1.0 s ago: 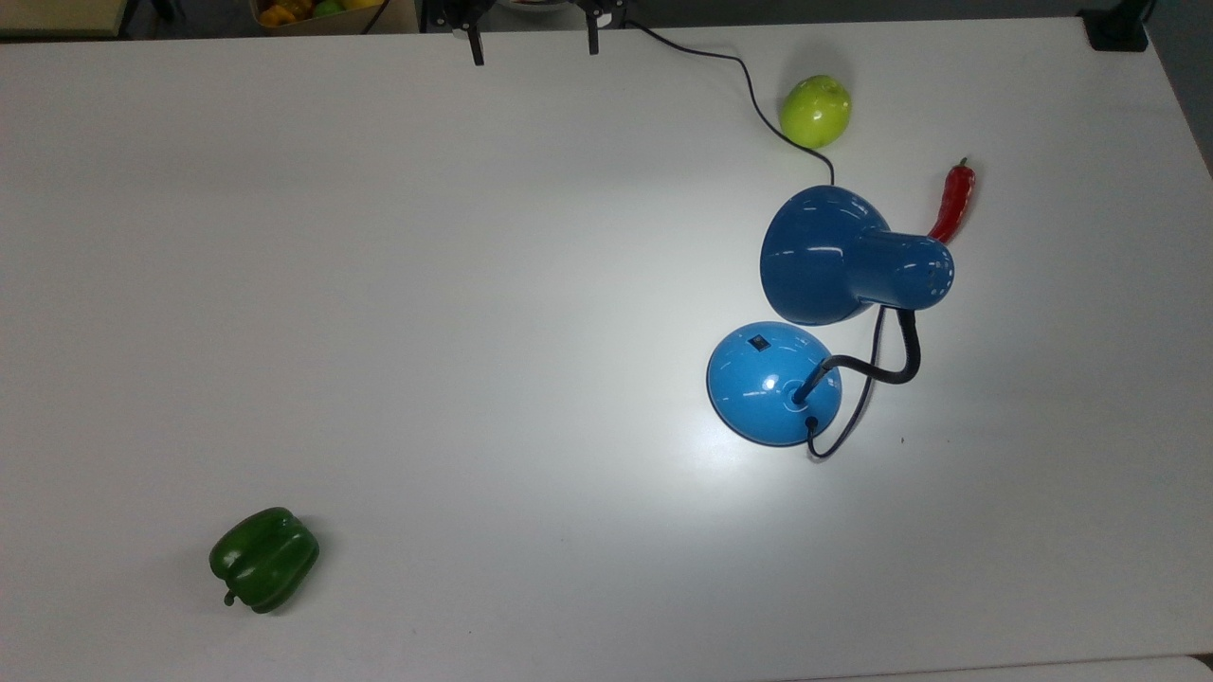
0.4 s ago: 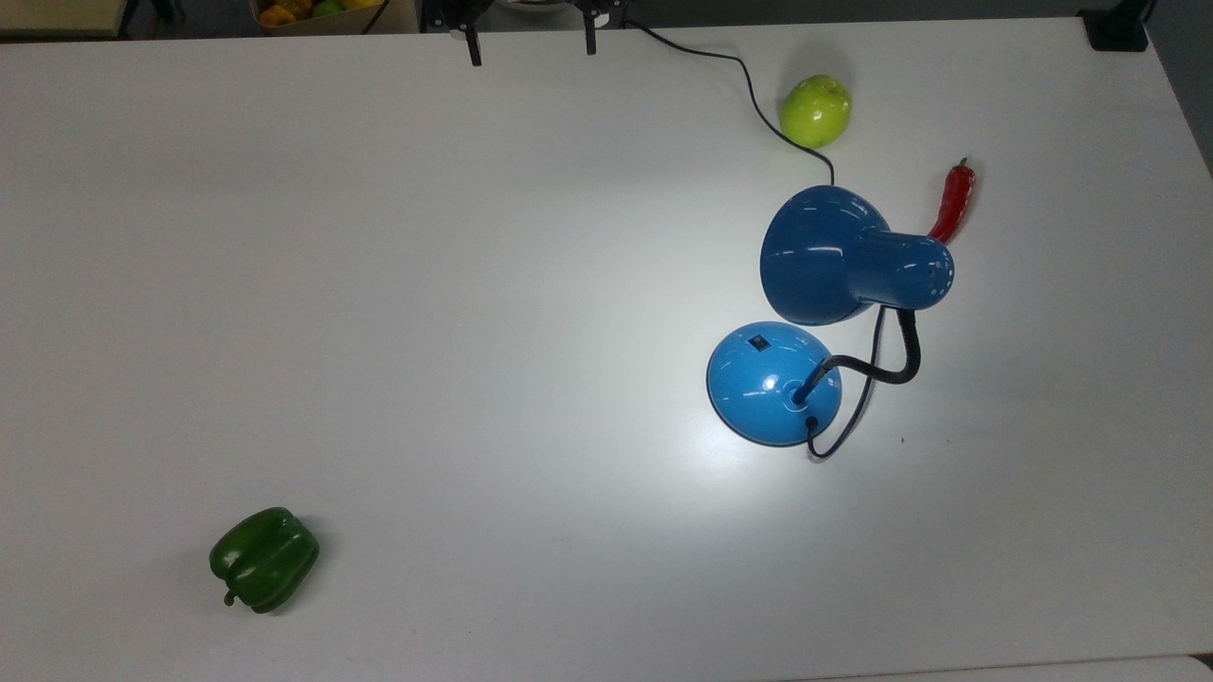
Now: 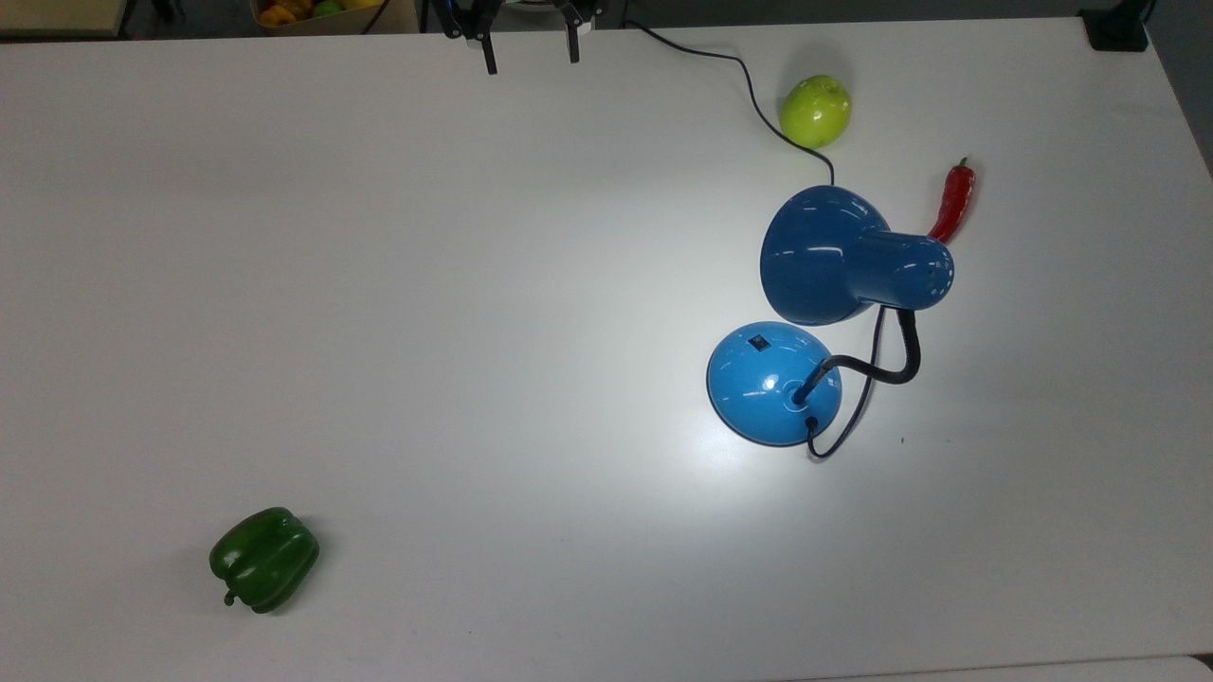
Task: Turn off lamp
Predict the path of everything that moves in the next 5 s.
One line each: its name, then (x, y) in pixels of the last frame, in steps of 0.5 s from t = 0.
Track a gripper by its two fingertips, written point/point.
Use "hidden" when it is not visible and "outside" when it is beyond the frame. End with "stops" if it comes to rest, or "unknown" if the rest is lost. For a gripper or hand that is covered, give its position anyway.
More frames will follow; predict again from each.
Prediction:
gripper: (498, 69)/(572, 61) (528, 72)/(542, 70) (536, 75)/(536, 75) (551, 83)/(552, 82) (576, 116)/(577, 116) (605, 177)/(606, 177) (632, 234)/(633, 233) (658, 281)/(659, 281) (709, 304)/(709, 304) (727, 321)/(728, 320) (737, 329)/(737, 329)

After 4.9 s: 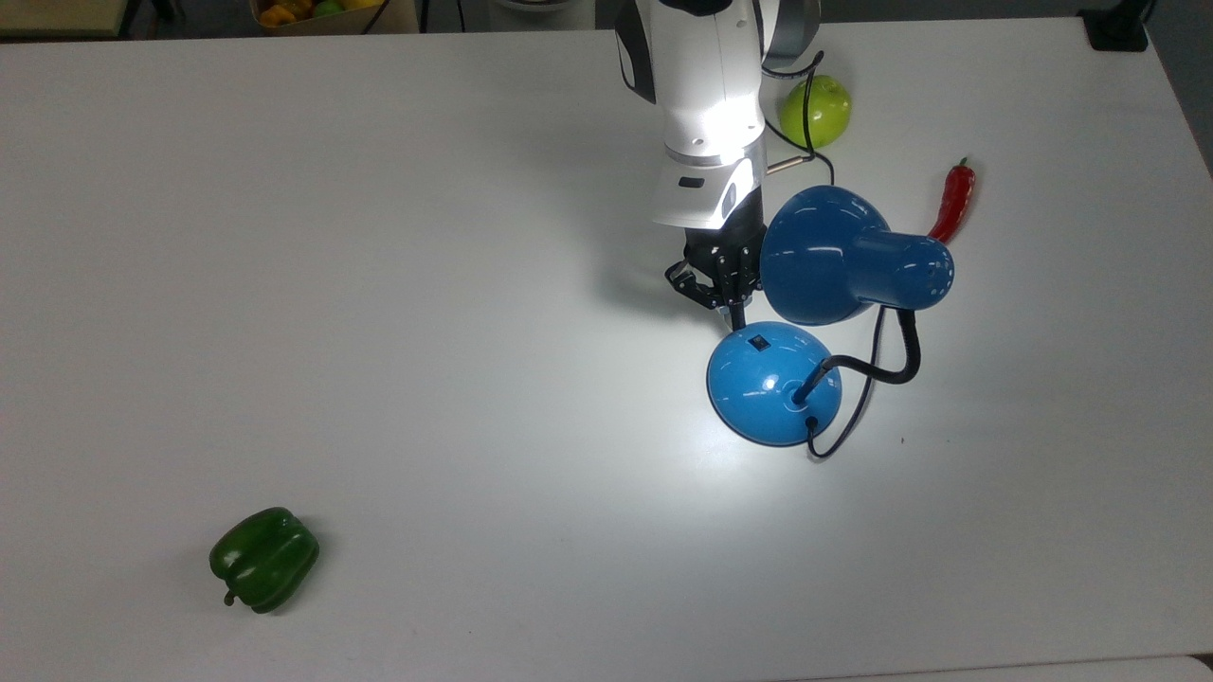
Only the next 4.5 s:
gripper: (736, 327)/(736, 327) (743, 340)/(744, 339) (753, 344)/(754, 344) (753, 344)/(754, 344) (758, 344)/(759, 343) (761, 344)/(761, 344) (754, 335)/(755, 335) (718, 270)/(722, 269) (631, 158)/(690, 142) (521, 32)/(616, 32)

